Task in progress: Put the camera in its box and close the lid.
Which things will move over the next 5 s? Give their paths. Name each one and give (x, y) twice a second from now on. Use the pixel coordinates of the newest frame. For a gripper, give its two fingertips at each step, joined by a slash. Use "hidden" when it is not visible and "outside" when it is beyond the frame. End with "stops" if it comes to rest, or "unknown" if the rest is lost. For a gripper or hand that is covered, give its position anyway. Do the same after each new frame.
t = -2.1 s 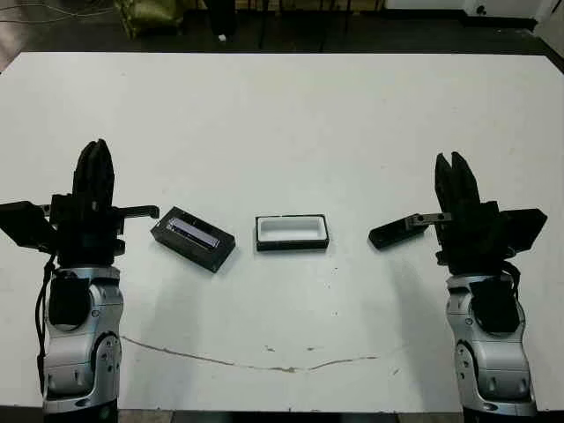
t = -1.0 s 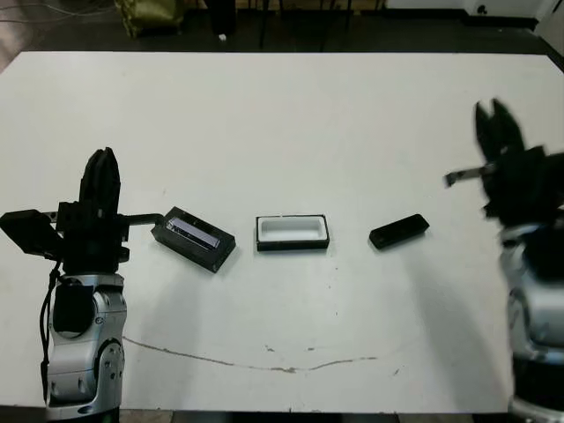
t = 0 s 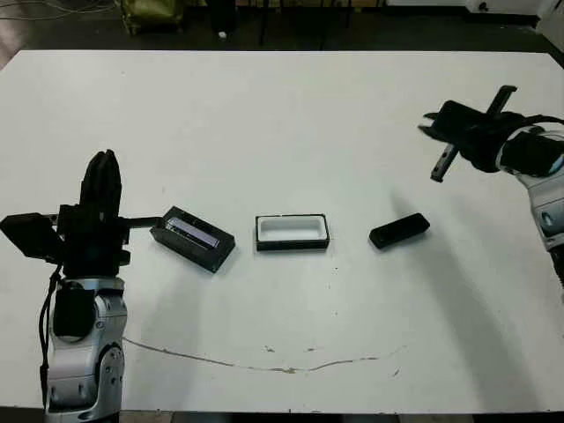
slim black camera: (399, 231) (399, 231) (399, 231) (399, 231) (399, 231) (399, 231) (401, 233) (403, 235) (401, 237) (394, 237) (389, 238)
right gripper: (418, 127)/(423, 115) (409, 156)/(412, 145) (407, 176)/(410, 167) (400, 197)/(402, 187) (403, 204)/(404, 194) (405, 208)/(405, 198) (409, 213)/(410, 204) (417, 220)/(419, 211) (426, 231)/(426, 220) (424, 244)/(422, 232) (420, 250)/(419, 238)

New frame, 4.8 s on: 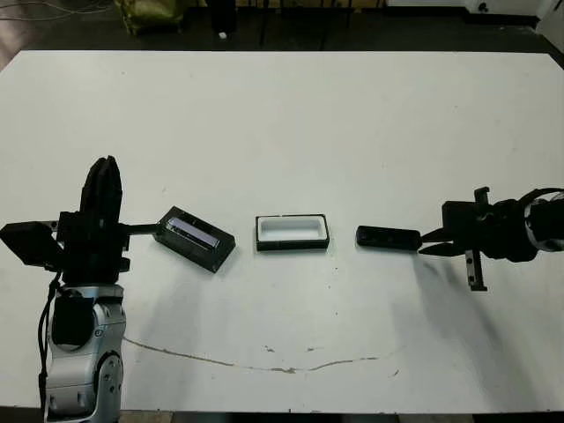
slim black camera: (389, 238) (389, 238) (389, 238) (389, 238) (389, 238) (389, 238) (389, 238) (389, 241) (385, 250) (382, 256) (382, 256)
right gripper: (418, 252)/(418, 240) (423, 247)/(422, 235) (420, 229)/(420, 218) (406, 190)/(409, 180) (404, 191)/(407, 181) (405, 201)/(408, 192) (404, 225)/(405, 215) (407, 234)/(409, 226) (405, 252)/(406, 243) (410, 247)/(411, 238) (412, 209)/(417, 200)

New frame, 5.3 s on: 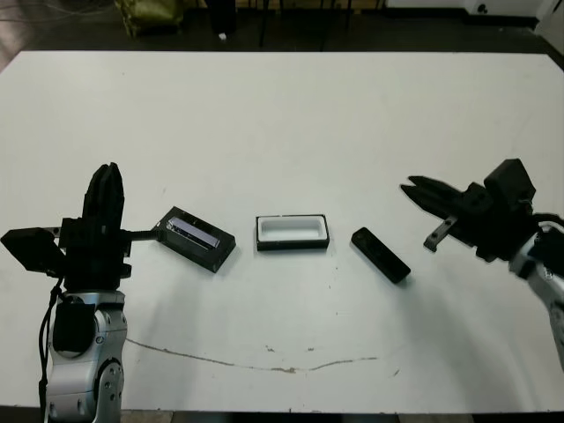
slim black camera: (382, 256) (382, 256) (382, 256) (382, 256) (382, 256) (382, 256) (382, 256) (382, 256) (379, 255) (388, 240) (390, 169)
right gripper: (400, 185)/(408, 177) (390, 210)/(405, 198) (378, 261)/(408, 206) (372, 264)/(407, 213) (365, 267)/(407, 220) (359, 270)/(406, 227) (363, 273)/(401, 240) (368, 277)/(395, 252) (374, 271)/(392, 253) (382, 253)/(399, 237) (387, 184)/(401, 167)

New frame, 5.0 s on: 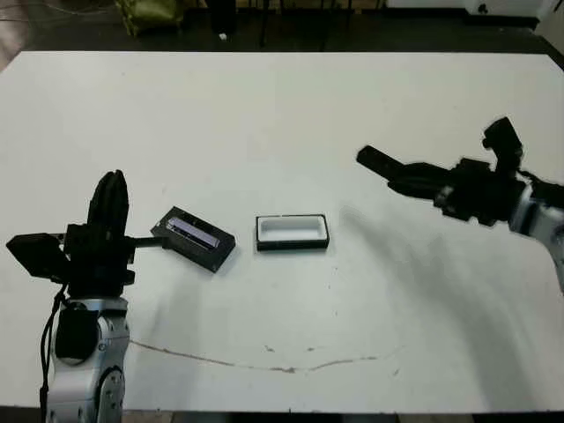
slim black camera: (390, 169) (348, 175) (323, 191) (306, 209) (299, 220) (295, 222) (293, 222) (295, 217) (299, 210) (298, 216) (296, 221)
right gripper: (387, 184)/(401, 167) (352, 190)/(360, 167) (331, 206)/(333, 181) (316, 223)/(317, 198) (309, 233)/(308, 209) (306, 235)/(304, 210) (305, 234)/(302, 209) (307, 228)/(303, 204) (311, 223)/(308, 198) (311, 228)/(307, 204) (310, 233)/(305, 209)

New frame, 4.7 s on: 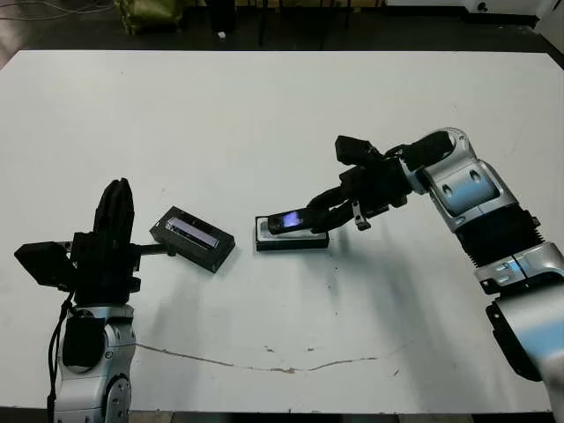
slim black camera: (297, 220) (296, 222) (295, 224) (291, 227) stops
left gripper: (115, 181)/(124, 179) (115, 181)/(124, 179) (116, 181)/(125, 179) (116, 182)/(125, 181) (116, 183)/(125, 181) (116, 184)/(125, 182) (117, 183)/(125, 182) (118, 182)/(126, 180) (117, 182)/(126, 180) (104, 167)/(114, 166) (111, 129)/(121, 135)
right gripper: (311, 232)/(306, 208) (310, 233)/(305, 209) (309, 235)/(304, 211) (305, 238)/(301, 214) (302, 240)/(297, 214) (300, 247)/(296, 213) (301, 254)/(295, 207) (308, 231)/(312, 176) (347, 188)/(366, 152) (411, 190)/(427, 181) (413, 197)/(426, 191)

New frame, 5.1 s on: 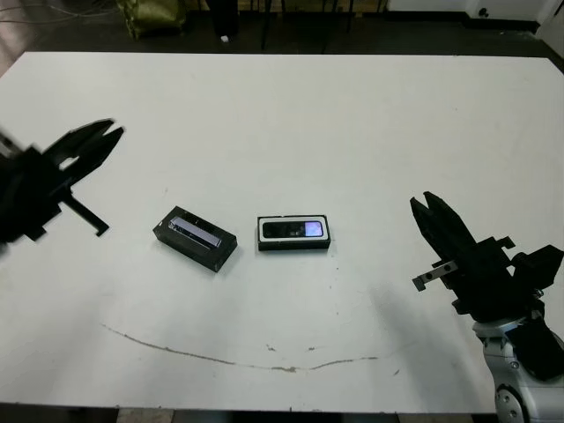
left gripper: (114, 121)/(124, 129) (176, 181)/(177, 191) (174, 241)/(169, 249) (186, 263)/(182, 272) (186, 262)/(182, 271) (192, 272)/(189, 281) (194, 275)/(191, 284) (197, 278)/(193, 286) (199, 281)/(196, 289) (206, 278)/(202, 286) (212, 275)/(209, 283)
right gripper: (412, 198)/(425, 192) (416, 195)/(430, 189) (419, 193)/(433, 187) (418, 196)/(432, 189) (416, 200)/(429, 195) (414, 202)/(427, 197) (413, 203)/(426, 197) (411, 204)/(424, 198) (410, 204)/(423, 199) (410, 207)/(423, 202) (409, 209)/(422, 204)

